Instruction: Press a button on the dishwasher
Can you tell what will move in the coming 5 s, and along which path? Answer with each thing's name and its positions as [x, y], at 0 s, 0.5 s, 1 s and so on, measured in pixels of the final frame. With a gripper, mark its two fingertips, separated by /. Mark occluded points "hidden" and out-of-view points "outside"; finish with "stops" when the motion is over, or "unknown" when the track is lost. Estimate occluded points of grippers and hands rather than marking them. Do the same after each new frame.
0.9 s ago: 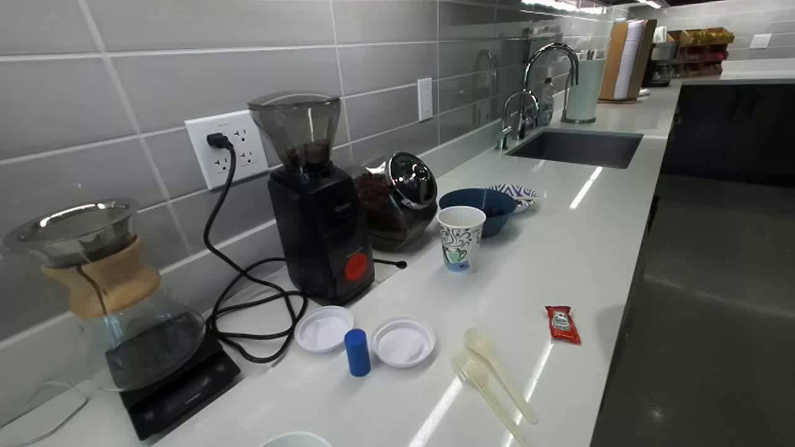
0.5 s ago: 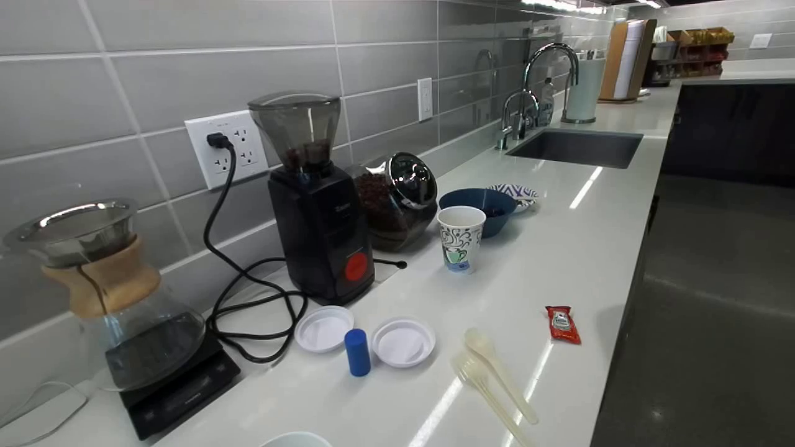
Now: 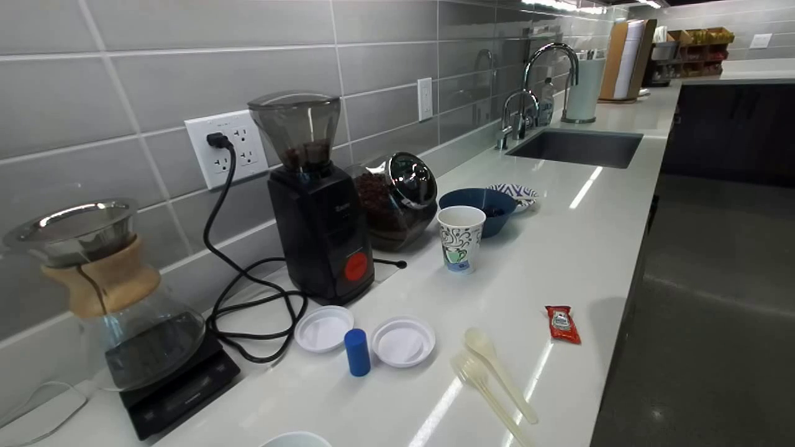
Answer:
gripper: outside outside outside outside [748, 352]/[748, 351] [689, 349]/[689, 348] [663, 336]/[663, 336] [649, 336]/[649, 336] [641, 333]/[641, 333] stops

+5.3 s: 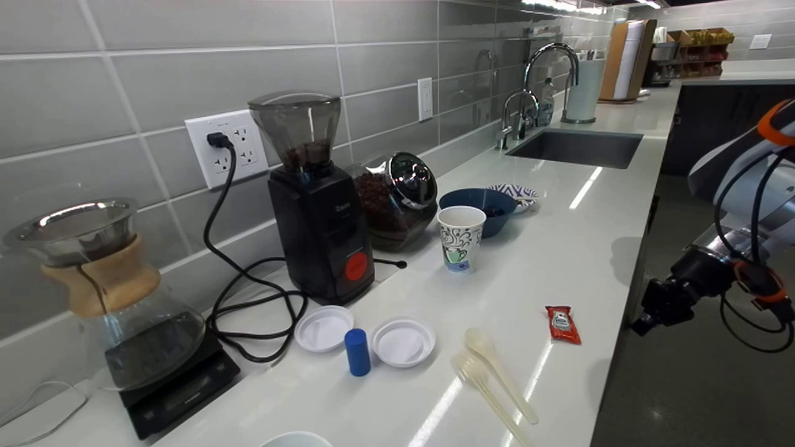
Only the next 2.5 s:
gripper: [637, 333]/[637, 333] [641, 332]/[641, 332] [705, 332]/[705, 332] [751, 308]/[739, 306] outside outside

